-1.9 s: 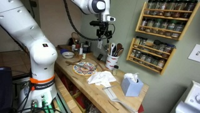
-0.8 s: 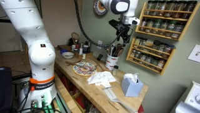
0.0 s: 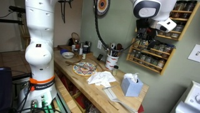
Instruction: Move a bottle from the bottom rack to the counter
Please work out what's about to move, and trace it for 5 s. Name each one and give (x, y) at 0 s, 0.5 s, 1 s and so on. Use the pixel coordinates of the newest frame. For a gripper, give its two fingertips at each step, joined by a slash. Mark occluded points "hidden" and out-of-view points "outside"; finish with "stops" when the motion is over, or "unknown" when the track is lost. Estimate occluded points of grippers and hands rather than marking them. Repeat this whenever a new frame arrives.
gripper: (148, 49)/(147, 41) (150, 49)/(149, 41) (152, 51)/(151, 43) (156, 54)/(156, 46) (161, 56)/(162, 48) (164, 54)/(167, 46) (164, 52)/(169, 44) (165, 53)/(171, 45) (166, 54)/(172, 45) (169, 55)/(173, 46) (172, 58)/(175, 49)

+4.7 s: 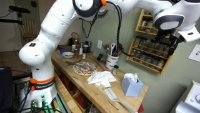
gripper: (170, 55)/(174, 46) (172, 60)/(175, 50) (177, 59)/(178, 49) (174, 52)/(169, 42) (171, 45)/(162, 36) (172, 42)/(161, 34) (172, 42)/(160, 35) (175, 43)/(161, 39) (176, 43)/(162, 41) (175, 44)/(161, 43) (176, 46)/(162, 44)

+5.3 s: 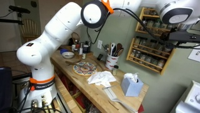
gripper: (176, 46)/(162, 45) (176, 48)/(162, 46) (176, 48)/(162, 46) (173, 47)/(164, 46) (172, 47)/(164, 46) (173, 46)/(165, 45) (175, 46)/(166, 44) (174, 45)/(166, 44) (176, 45)/(167, 44) (175, 46)/(167, 45) (176, 47)/(166, 45)

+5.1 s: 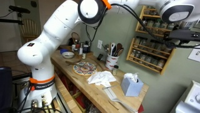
gripper: (179, 46)/(167, 45) (181, 44)/(166, 43) (180, 44)/(164, 43) (182, 41)/(165, 40) (181, 40)/(165, 39) (177, 41)/(162, 41) (175, 43)/(160, 42) (175, 44)/(160, 43) (175, 45)/(161, 45) (175, 47)/(164, 47) (173, 46)/(164, 46)

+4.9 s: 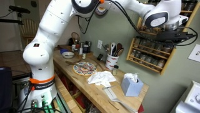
blue-lidded spice bottle: (167, 49) (168, 48) (169, 46) (163, 46) (156, 46) (147, 46) (141, 46) (133, 51) (128, 56) (122, 61) (118, 66)
gripper: (173, 47)/(164, 47) (174, 46)/(165, 46) (176, 44)/(166, 44) (173, 43)/(164, 42) (165, 44)/(156, 43) (153, 44)/(145, 44) (146, 45)/(139, 44) (138, 49)/(131, 48) (132, 58)/(126, 57) (127, 61)/(121, 61) (121, 64)/(116, 63)

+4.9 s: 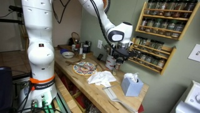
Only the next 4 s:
blue-lidded spice bottle: (118, 65) (117, 69) (116, 72) (116, 73) (116, 73) stops
gripper: (122, 63)/(116, 63) (121, 68)/(116, 67) (120, 71)/(115, 70) (120, 71)/(115, 70) (120, 71)/(115, 70) (120, 73)/(115, 72) (123, 73)/(116, 71) (126, 70)/(116, 68) (120, 63)/(112, 59)

